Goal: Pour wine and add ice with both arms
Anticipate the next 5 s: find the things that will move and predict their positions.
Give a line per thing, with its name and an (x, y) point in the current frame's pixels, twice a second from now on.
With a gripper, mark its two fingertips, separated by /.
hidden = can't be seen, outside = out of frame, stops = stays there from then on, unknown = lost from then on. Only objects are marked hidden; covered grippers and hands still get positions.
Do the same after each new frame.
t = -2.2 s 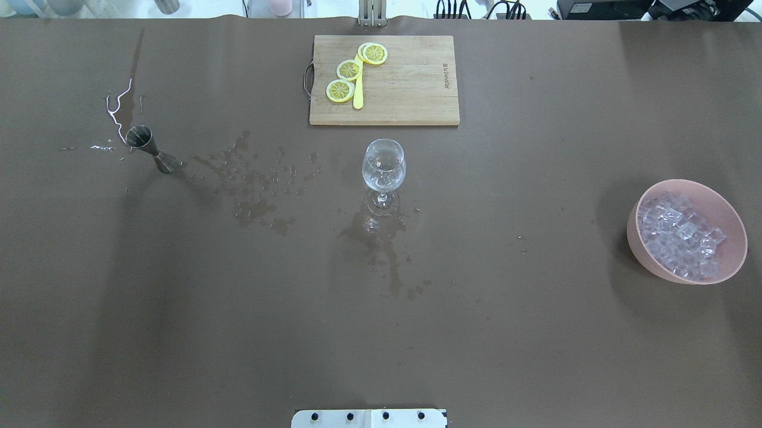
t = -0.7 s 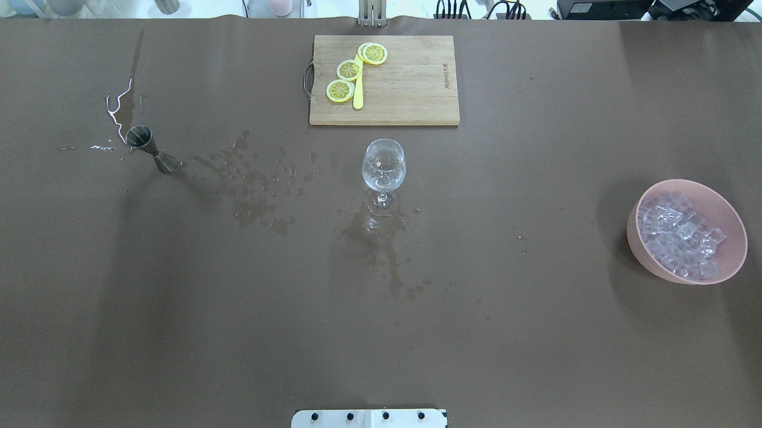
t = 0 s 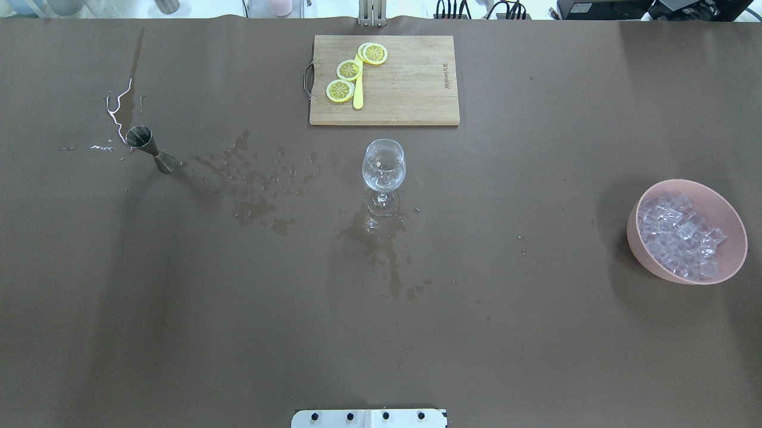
robot's left gripper: outside outside outside outside outside outside/(34, 124) (60, 151)/(108, 145) (93, 177)/(141, 170) (119, 187)/(165, 180) (139, 184)/(184, 177) (133, 180)/(178, 173)

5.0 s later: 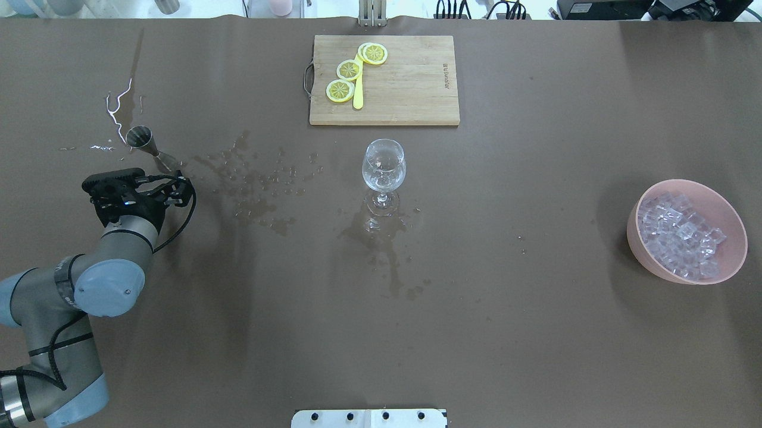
steel jigger: (154, 150) (154, 150) (154, 150) (154, 150) (154, 150) (154, 150) (152, 146) (151, 143) (158, 126) (173, 98) (204, 89)
robot's left gripper: (135, 181)/(179, 174) (127, 169)/(172, 161) (133, 153)/(177, 145) (127, 147)/(171, 139) (128, 149)/(169, 139) (130, 149)/(168, 139) (134, 148)/(170, 138) (146, 141)/(159, 138) (145, 121)/(154, 118) (160, 87)/(171, 86) (202, 80)/(214, 80)

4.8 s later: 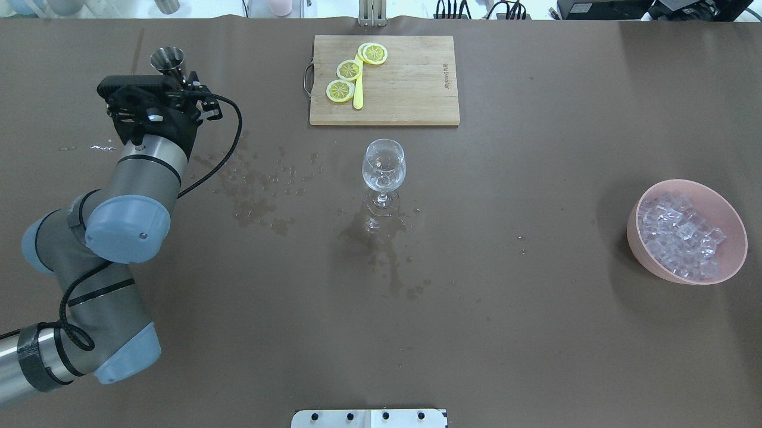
steel jigger: (182, 81) (243, 105) (294, 127) (323, 145) (352, 164) (357, 167) stops
robot's left gripper: (183, 77)/(195, 77) (244, 103)/(255, 104) (296, 128)/(307, 131) (331, 163)/(341, 166) (353, 173)/(364, 177) (366, 173)/(377, 177) (365, 170)/(376, 173) (366, 168)/(377, 172) (356, 170)/(367, 174) (357, 171)/(368, 176) (351, 172)/(362, 177)

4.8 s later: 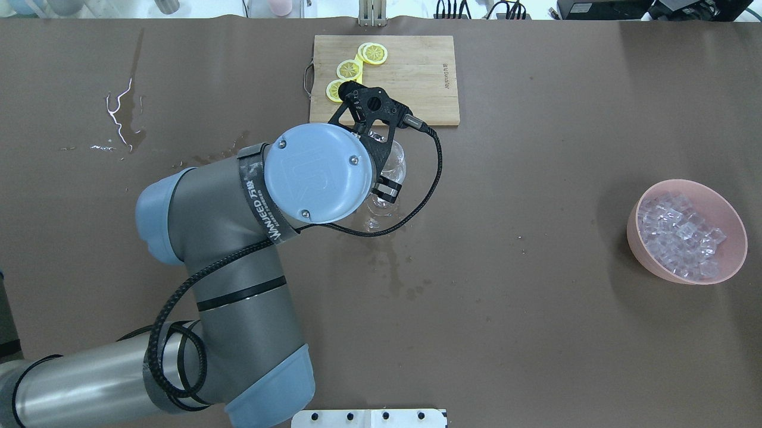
steel jigger: (360, 170) (358, 171) (356, 172) hidden hidden hidden (348, 164) (346, 163) (330, 160) (290, 147) (244, 129)
robot's left gripper: (354, 171)/(365, 176) (347, 171)/(357, 176) (346, 167)/(356, 174) (339, 166)/(349, 173) (332, 160)/(342, 168) (331, 159)/(340, 168) (327, 158)/(336, 167) (327, 157)/(337, 167) (313, 160)/(324, 169) (299, 155)/(311, 160) (243, 127)/(255, 129)

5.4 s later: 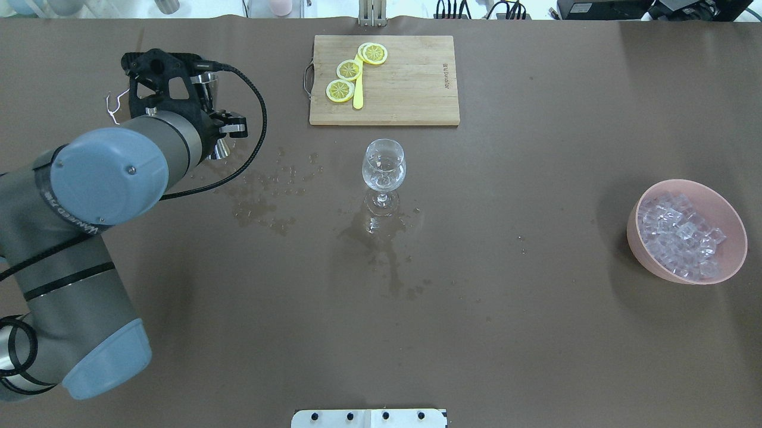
steel jigger: (211, 114) (212, 135) (213, 155) (214, 175) (217, 193) (219, 211) (220, 214) (221, 217) stops
robot's left gripper: (213, 117)/(225, 117) (208, 137)/(220, 135) (217, 159)/(228, 156) (216, 172)/(225, 170) (216, 189)/(226, 187) (219, 199)/(228, 197) (221, 202)/(230, 200) (220, 203)/(229, 201) (212, 205)/(233, 201) (203, 209)/(244, 200) (189, 208)/(236, 198)

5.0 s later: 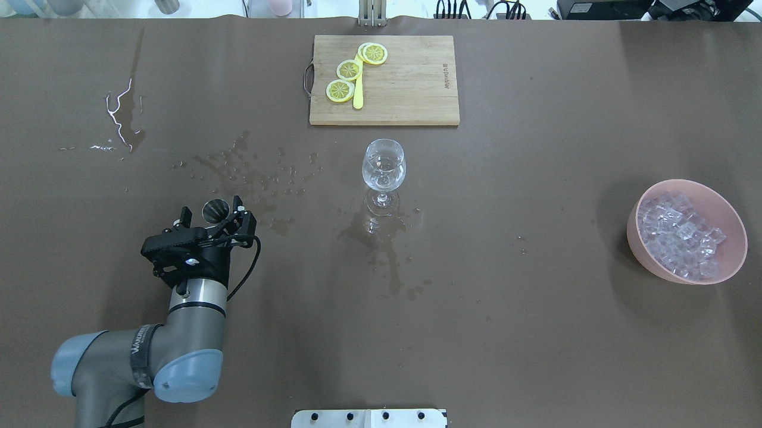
robot's left gripper: (191, 208)/(238, 198) (183, 199)/(234, 191) (185, 188)/(239, 181) (170, 161)/(226, 155) (141, 135)/(197, 131) (110, 118)/(167, 114) (107, 116)/(163, 113) stops
robot's right gripper: outside outside outside outside outside (712, 207)/(751, 194) (680, 227)/(719, 210) (668, 235)/(705, 217) (668, 237)/(701, 220) (669, 238)/(698, 223) (670, 238)/(696, 225)

